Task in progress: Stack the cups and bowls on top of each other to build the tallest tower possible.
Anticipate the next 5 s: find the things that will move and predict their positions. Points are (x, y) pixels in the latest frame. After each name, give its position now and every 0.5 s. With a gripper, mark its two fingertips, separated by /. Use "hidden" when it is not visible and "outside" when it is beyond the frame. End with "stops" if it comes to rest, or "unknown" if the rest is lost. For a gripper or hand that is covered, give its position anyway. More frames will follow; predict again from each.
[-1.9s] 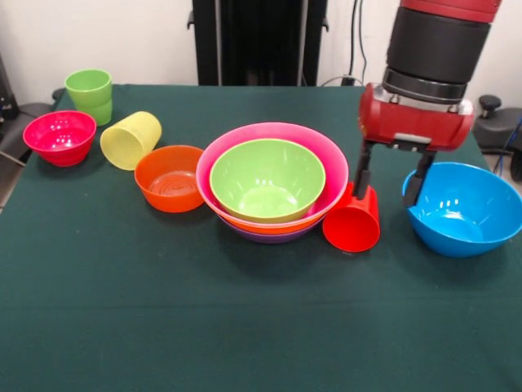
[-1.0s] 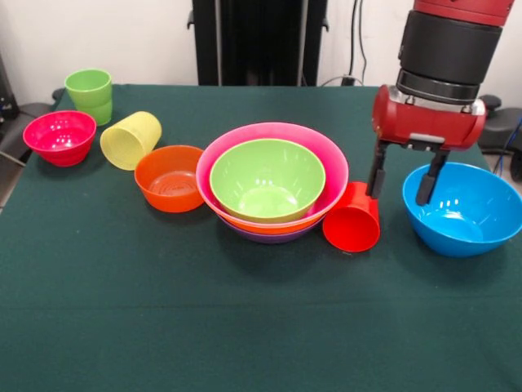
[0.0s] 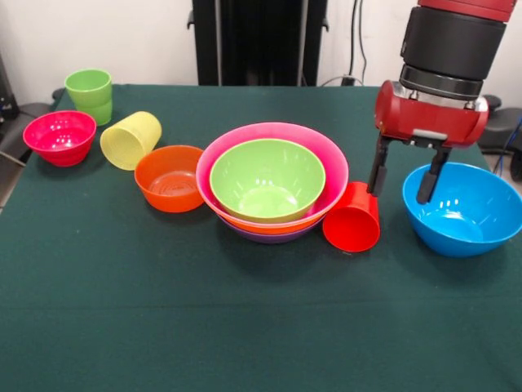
gripper: (422, 202)/(386, 197) (428, 208)/(391, 203) (421, 211)/(386, 205) (409, 220)/(377, 215) (413, 219)/(382, 215) (401, 195)/(371, 190) (404, 184)/(374, 178) (428, 186)/(398, 179) (445, 188)/(414, 182) (396, 187)/(368, 180) (363, 169)/(336, 161)

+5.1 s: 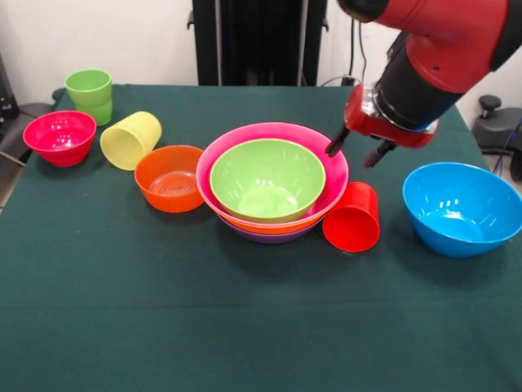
gripper: (365, 167)/(338, 159) (395, 157)/(369, 148) (413, 129)/(387, 118) (422, 135)/(389, 125) (419, 134)/(379, 128) (456, 116)/(414, 113) outside/(484, 101) outside/(494, 123) (518, 145)/(475, 144) (499, 154)/(458, 152) (495, 159)/(454, 157)

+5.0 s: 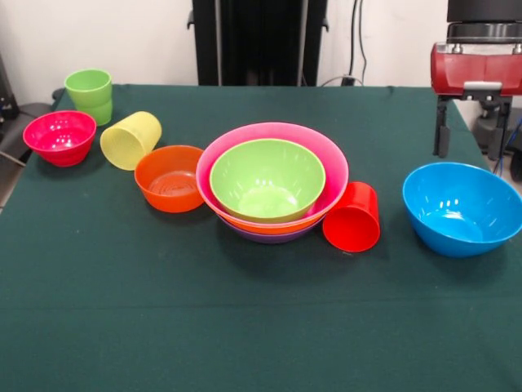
gripper: (495, 159)/(454, 157) (492, 159)/(452, 156) (488, 159)/(448, 157) (484, 170)/(444, 167) (469, 189)/(430, 186) (455, 191)/(418, 188) (451, 189)/(414, 185) (442, 187)/(405, 183) (428, 191)/(393, 186) (409, 182)/(380, 175) (418, 172)/(390, 166)

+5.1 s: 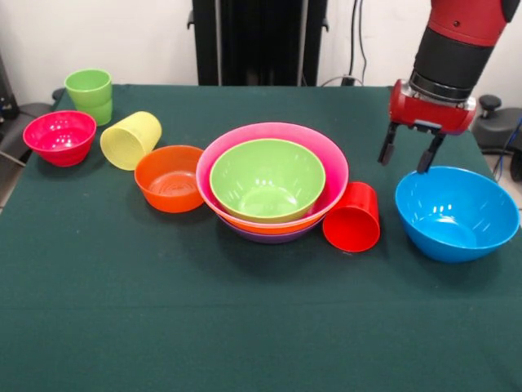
gripper: (420, 173)/(392, 166) (411, 174)/(383, 167) (393, 176)/(364, 168) (406, 189)/(376, 181) (446, 200)/(409, 194) (424, 203)/(387, 196) (387, 205)/(353, 197) (398, 195)/(365, 186) (416, 189)/(384, 180) (399, 190)/(368, 181) (386, 184)/(358, 174)

